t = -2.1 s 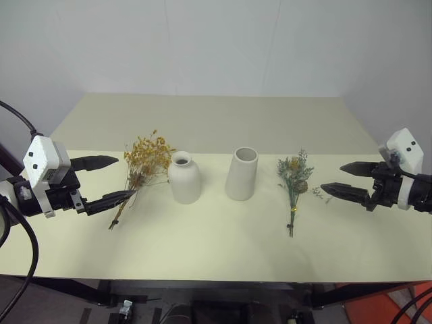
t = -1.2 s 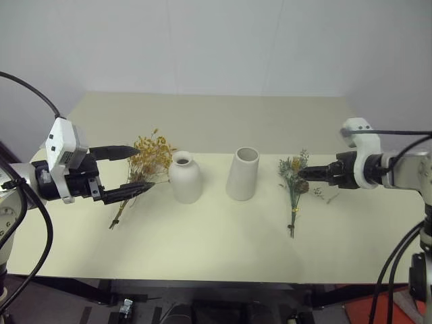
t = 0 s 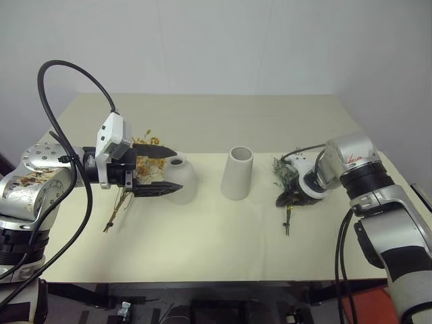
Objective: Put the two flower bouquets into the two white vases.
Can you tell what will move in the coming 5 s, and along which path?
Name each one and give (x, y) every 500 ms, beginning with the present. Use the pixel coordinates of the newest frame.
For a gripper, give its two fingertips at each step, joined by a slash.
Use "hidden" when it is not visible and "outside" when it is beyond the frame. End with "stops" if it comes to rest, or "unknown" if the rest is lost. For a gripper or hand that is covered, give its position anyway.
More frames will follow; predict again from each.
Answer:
green bouquet with pine cone: (293, 186) (281, 185) (280, 166) (294, 105) (276, 51) (252, 66) (260, 57) (257, 62) (253, 69) (248, 85) (244, 109)
left gripper: (178, 154)/(183, 186) (176, 154)/(182, 186) (174, 148)/(180, 180) (175, 137)/(181, 169) (179, 136)/(183, 168) (177, 136)/(182, 169) (177, 137)/(182, 169) (185, 134)/(191, 163) (196, 129)/(204, 153) (198, 129)/(207, 150) (191, 131)/(201, 152)
right gripper: (288, 205)/(276, 204) (283, 204)/(279, 203) (287, 188)/(284, 188) (290, 140)/(286, 139) (257, 102)/(254, 100) (234, 122)/(231, 119) (237, 113)/(235, 111) (238, 117)/(235, 115) (238, 122)/(235, 121) (242, 132)/(236, 134) (253, 143)/(241, 156)

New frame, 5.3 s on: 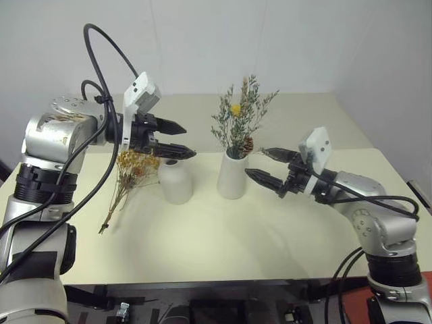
yellow flower bouquet: (134, 174) (134, 174) (134, 174) (134, 173) (135, 172) (133, 170) (139, 118) (149, 55) (145, 25) (154, 38) (162, 55)
left gripper: (187, 132)/(196, 153) (144, 151)/(151, 160) (128, 173)/(135, 177) (129, 187)/(139, 192) (127, 191)/(133, 193) (124, 192)/(128, 193) (133, 150)/(137, 150) (148, 100)/(152, 98) (161, 65)/(165, 62) (173, 79)/(176, 77) (179, 98)/(182, 96)
right gripper: (261, 151)/(244, 170) (262, 149)/(256, 173) (259, 150)/(259, 176) (255, 156)/(257, 182) (252, 163)/(253, 191) (250, 168)/(252, 197) (233, 163)/(231, 190) (212, 159)/(204, 183) (211, 159)/(202, 182) (210, 160)/(200, 183) (210, 161)/(200, 185)

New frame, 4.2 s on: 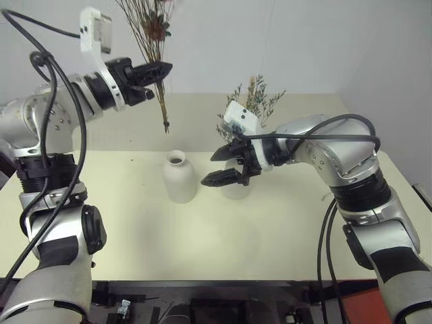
yellow flower bouquet: (150, 27) (157, 45) (165, 63) (163, 69) (161, 70) (157, 68) (153, 72) (153, 83) (163, 102) (155, 122) (154, 123)
left gripper: (169, 68)/(173, 65) (175, 87)/(179, 84) (181, 106)/(184, 104) (179, 111)/(182, 109) (178, 111)/(181, 109) (176, 109)/(179, 107) (175, 114)/(179, 111) (173, 123)/(180, 125) (159, 128)/(180, 143) (145, 148)/(163, 168) (123, 165)/(142, 190)
right gripper: (210, 159)/(200, 182) (210, 161)/(200, 184) (210, 162)/(200, 185) (207, 161)/(197, 187) (207, 159)/(197, 185) (206, 159)/(196, 185) (206, 160)/(195, 186) (205, 161)/(194, 188) (205, 161)/(195, 188) (210, 162)/(200, 190) (239, 164)/(228, 190)

